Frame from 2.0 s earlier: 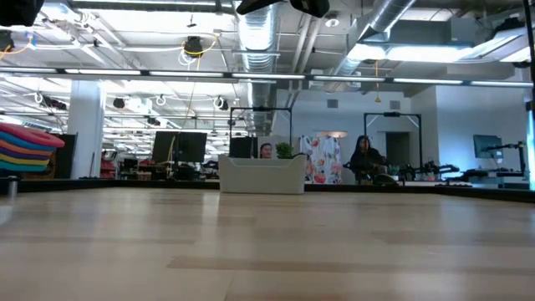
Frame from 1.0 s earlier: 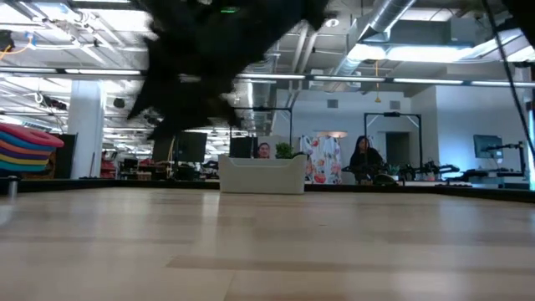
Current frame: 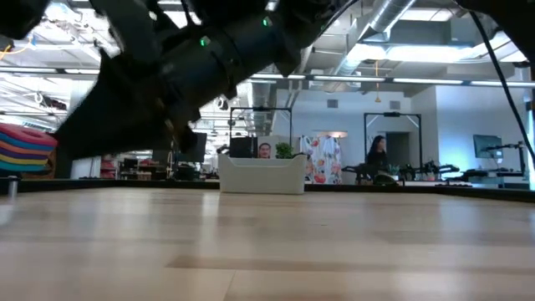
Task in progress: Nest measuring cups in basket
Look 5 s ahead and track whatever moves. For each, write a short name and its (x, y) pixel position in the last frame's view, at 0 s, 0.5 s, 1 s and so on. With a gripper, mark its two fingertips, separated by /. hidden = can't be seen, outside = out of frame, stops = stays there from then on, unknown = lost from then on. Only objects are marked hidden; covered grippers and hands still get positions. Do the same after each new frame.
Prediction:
stack of colorful measuring cups: (17, 152) (11, 159) (10, 165) (11, 166) (11, 166) (17, 166) (31, 166) (45, 166) (64, 166) (115, 152) (214, 117)
robot's left gripper: outside outside outside outside outside outside outside/(10, 150) (12, 171)/(29, 164) (36, 169)/(50, 164) (101, 142)/(112, 136) (190, 121)/(199, 114)
robot's right gripper: (56, 138)/(76, 153) (37, 135)/(59, 152) (46, 91)/(71, 117) (125, 51)/(149, 81) outside/(201, 20) outside/(216, 19) outside/(216, 16) outside/(216, 19) outside/(216, 19) outside outside

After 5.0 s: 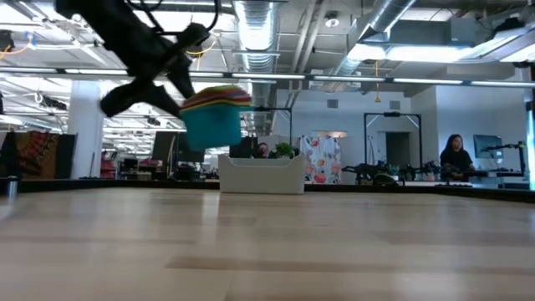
stack of colorful measuring cups: (214, 117) (228, 117) (242, 121) (254, 147) (262, 165) (261, 171) stops
robot's left gripper: (190, 121)/(199, 114) (218, 111)/(224, 105) (225, 119)/(230, 114) (248, 145)/(254, 142) (248, 162)/(255, 160) (243, 164)/(255, 161) (237, 137)/(253, 131) (238, 71)/(251, 65) (231, 23)/(234, 18) outside (159, 34)/(159, 34)
robot's right gripper: outside outside (310, 10)/(316, 23) (319, 23)/(326, 35) (322, 25)/(329, 37) (322, 25)/(329, 37) (331, 4)/(337, 17) outside outside outside outside

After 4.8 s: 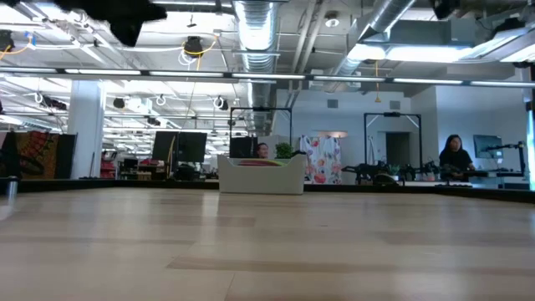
robot's left gripper: (171, 5)/(171, 5) (149, 58)/(149, 58) (145, 64)/(145, 64) (141, 63)/(141, 63) (132, 63)/(132, 63) (132, 74)/(132, 74) (136, 80)/(136, 80) stops
robot's right gripper: outside (418, 2)/(417, 2) (425, 28)/(424, 28) (431, 45)/(431, 45) (420, 67)/(420, 67) (421, 67)/(420, 67) (423, 72)/(421, 73) stops

